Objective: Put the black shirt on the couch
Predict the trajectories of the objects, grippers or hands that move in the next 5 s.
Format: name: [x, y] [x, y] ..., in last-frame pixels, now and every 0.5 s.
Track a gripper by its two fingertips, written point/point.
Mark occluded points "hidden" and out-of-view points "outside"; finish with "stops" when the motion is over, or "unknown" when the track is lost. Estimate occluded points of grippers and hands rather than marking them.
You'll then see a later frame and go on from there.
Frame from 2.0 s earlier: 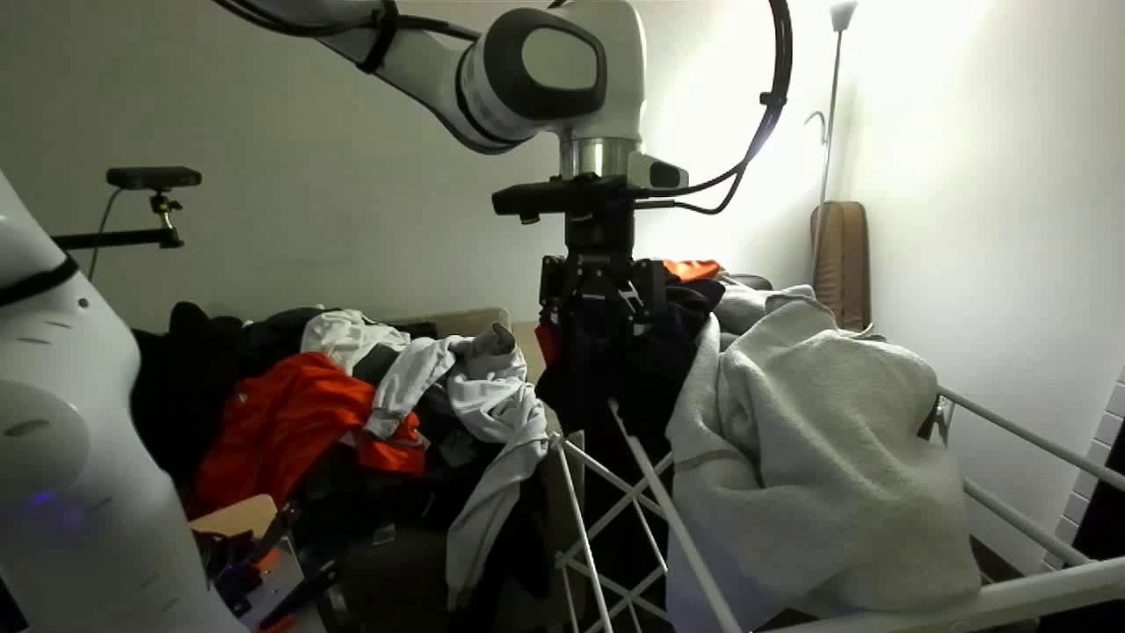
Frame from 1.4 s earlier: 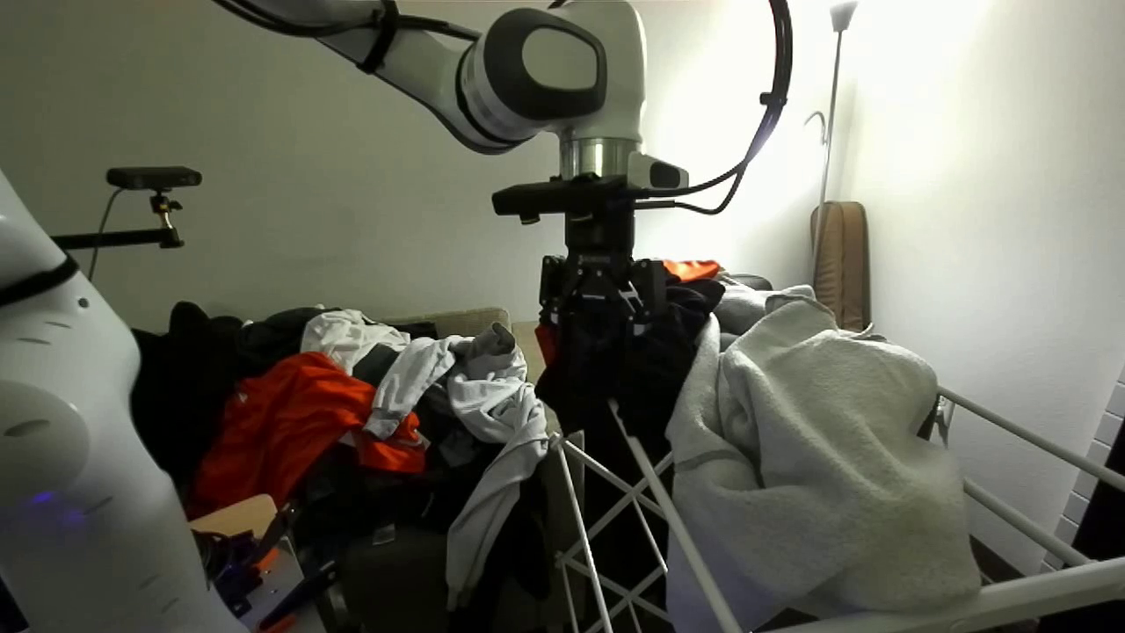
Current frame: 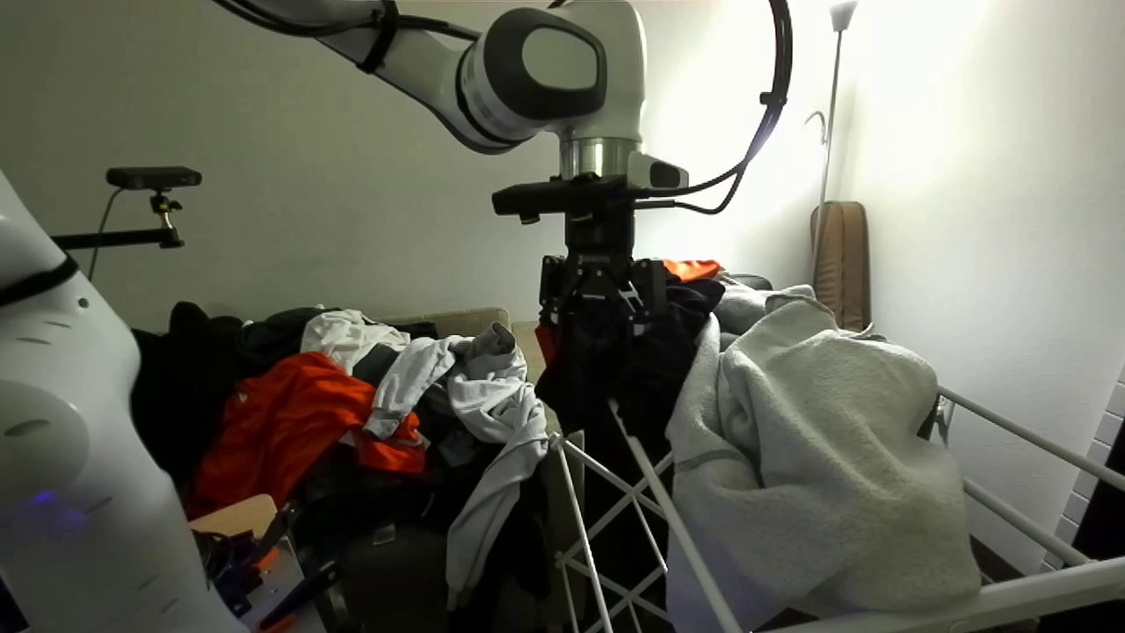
gripper: [630, 356]/[568, 346] [630, 356]/[568, 346] [630, 356]/[568, 346] [630, 356]/[568, 346] [630, 356]/[568, 346] [624, 350]/[562, 341] [601, 332]/[544, 328] [575, 316]/[525, 314] [547, 307]/[501, 307] [553, 302]/[505, 304] [575, 294]/[521, 301]

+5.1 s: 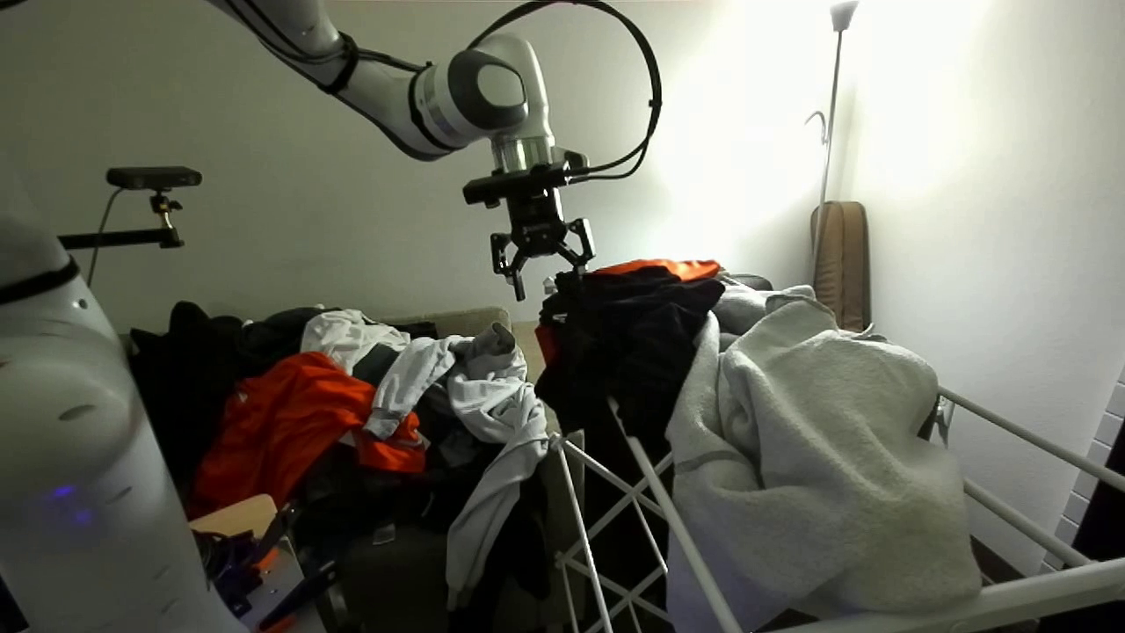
gripper: [578, 292]/[524, 300] [600, 267]/[546, 280] [637, 269]/[580, 283] [662, 282]/[605, 294] [659, 285]/[604, 296] [648, 279]/[595, 290] [647, 283]/[594, 293] [643, 292]/[600, 299] [625, 300]/[609, 302] [608, 301]/[607, 301] [581, 265]/[580, 265]

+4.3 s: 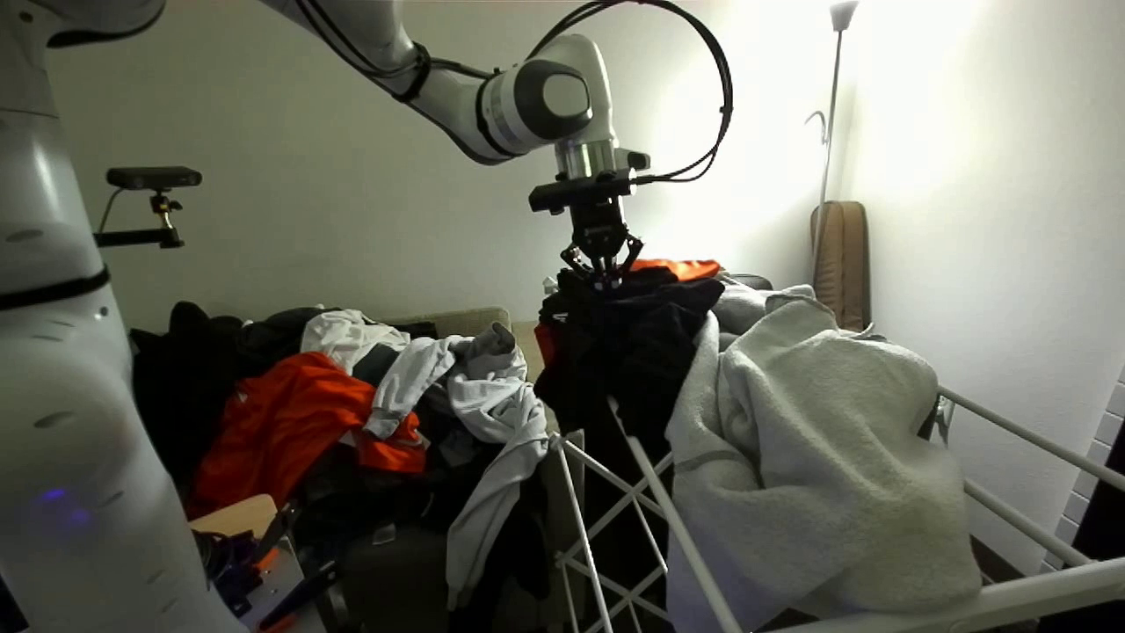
black shirt: [628, 360] [622, 356] [617, 351] [610, 346] [598, 339] [591, 337] [584, 331] [582, 329] [558, 338] [522, 351] [493, 392]
gripper: [612, 305]/[611, 305] [591, 277]/[591, 278] [557, 257]/[557, 257] [526, 255]/[525, 255] [502, 253]/[502, 254] [494, 249]/[494, 249] [482, 248]/[482, 248] [483, 247]/[483, 247] [480, 251]/[480, 251] [463, 245]/[463, 245] [453, 235]/[453, 235]

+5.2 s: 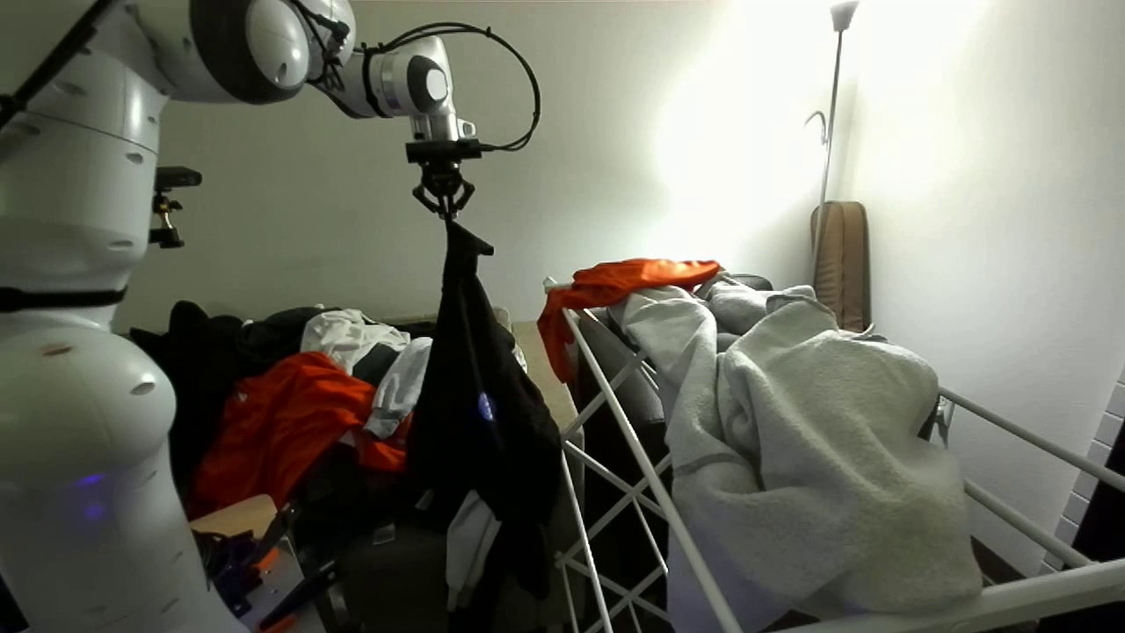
black shirt: [482, 411] [471, 402] [460, 392] [452, 390] [447, 390] [447, 395] [447, 396] [447, 410] stops
gripper: [450, 230]/[450, 231] [429, 224]/[429, 224] [409, 215]/[409, 215] [395, 221]/[395, 221] [383, 234]/[383, 234] [381, 242]/[381, 242] [382, 242]/[381, 242] [403, 240]/[389, 241] [443, 215]/[410, 217] [417, 219]/[375, 216] [392, 236]/[347, 229]

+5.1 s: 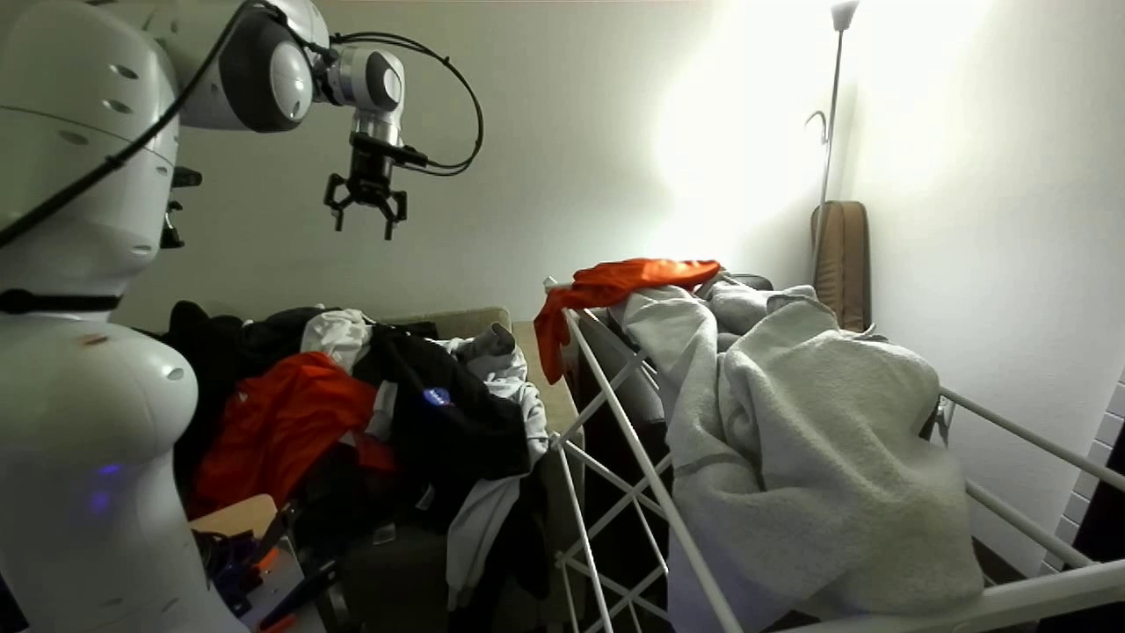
gripper: [387, 240]/[341, 232] [372, 247]/[323, 238] [376, 245]/[325, 239] [377, 245]/[325, 243] [367, 246]/[315, 247] [367, 246]/[319, 248] [392, 248]/[348, 250] [414, 251]/[374, 251] [423, 252]/[387, 251] [430, 253]/[396, 251] [430, 254]/[397, 252]

